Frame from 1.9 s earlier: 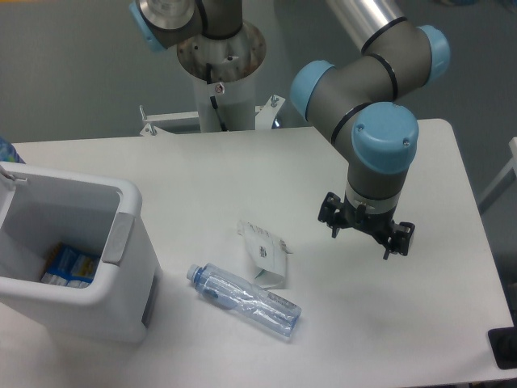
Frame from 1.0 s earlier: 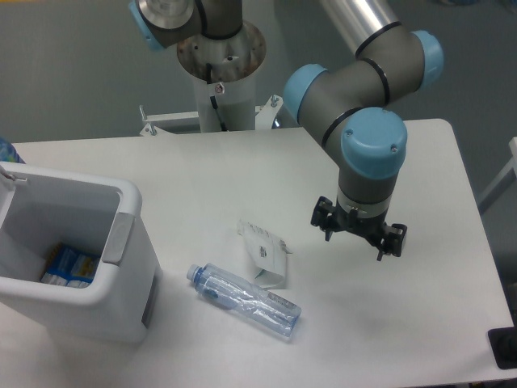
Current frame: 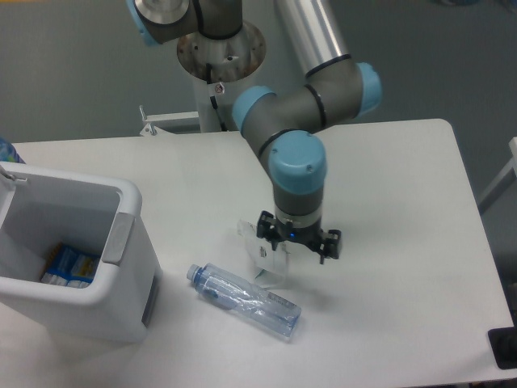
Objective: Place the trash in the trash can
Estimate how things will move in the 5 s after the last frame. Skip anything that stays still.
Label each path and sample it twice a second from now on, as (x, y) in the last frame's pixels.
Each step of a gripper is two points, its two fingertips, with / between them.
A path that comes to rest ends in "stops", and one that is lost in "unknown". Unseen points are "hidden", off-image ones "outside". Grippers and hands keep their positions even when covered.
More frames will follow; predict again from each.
white plastic wrapper: (265, 254) (265, 254) (265, 254) (269, 248) (270, 247) (267, 253) (251, 265) (232, 279) (193, 280) (121, 264) (62, 245)
gripper: (322, 260)/(278, 247) (292, 258)/(250, 246) (284, 270)/(243, 260) (279, 269)/(261, 264) (269, 265)/(269, 265) (277, 267)/(277, 267) (263, 290)/(263, 290) (246, 290)/(246, 290) (216, 291)/(216, 291) (133, 272)/(133, 272) (40, 245)/(40, 245)

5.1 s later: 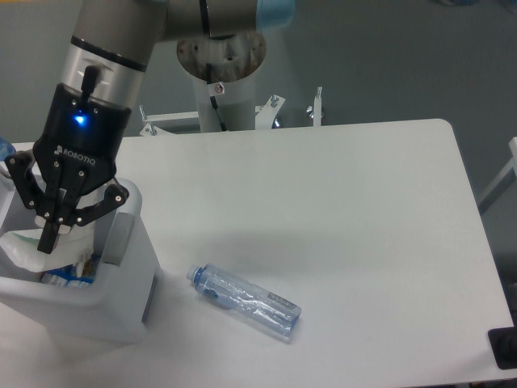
white plastic wrapper: (53, 242) (86, 254) (83, 262) stops
gripper: (42, 247)/(42, 247) (95, 264)/(22, 239) (115, 266)/(41, 243) (258, 290)/(199, 287) (277, 294)/(225, 299) (293, 290)/(250, 306) (296, 294)/(257, 316) (298, 302)/(260, 326) (302, 304)/(266, 330) (300, 319)/(276, 338) (299, 320)/(278, 338)

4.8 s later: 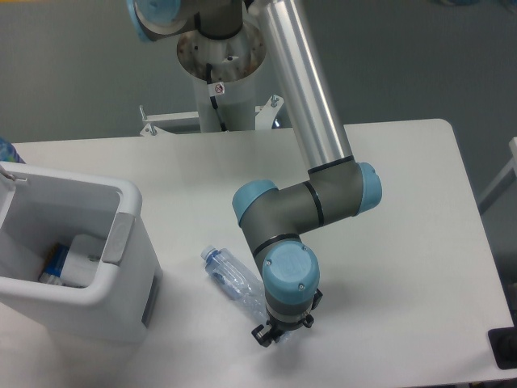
white plastic wrapper: (83, 262) (83, 262) (83, 262) (83, 262) (83, 262) (83, 262) hidden hidden (81, 272) stops
clear plastic bottle: (249, 293) (256, 296) (271, 303) (270, 303) (238, 294) (155, 274) (89, 262) (71, 265) (67, 250) (62, 236) (56, 231)
gripper: (299, 320)/(277, 338) (306, 322)/(283, 340) (352, 333)/(325, 356) (359, 336)/(329, 356) (312, 318)/(274, 330) (229, 310)/(179, 310) (112, 296)/(60, 290) (95, 312)/(44, 304) (111, 313)/(29, 301) (118, 323)/(37, 312) (212, 322)/(144, 318)

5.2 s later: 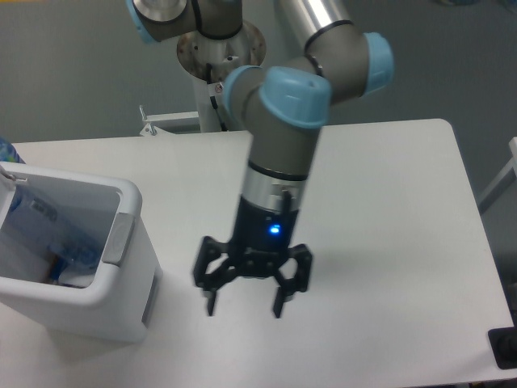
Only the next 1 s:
gripper: (275, 314)/(214, 313) (323, 302)/(265, 298) (361, 268)/(308, 256)

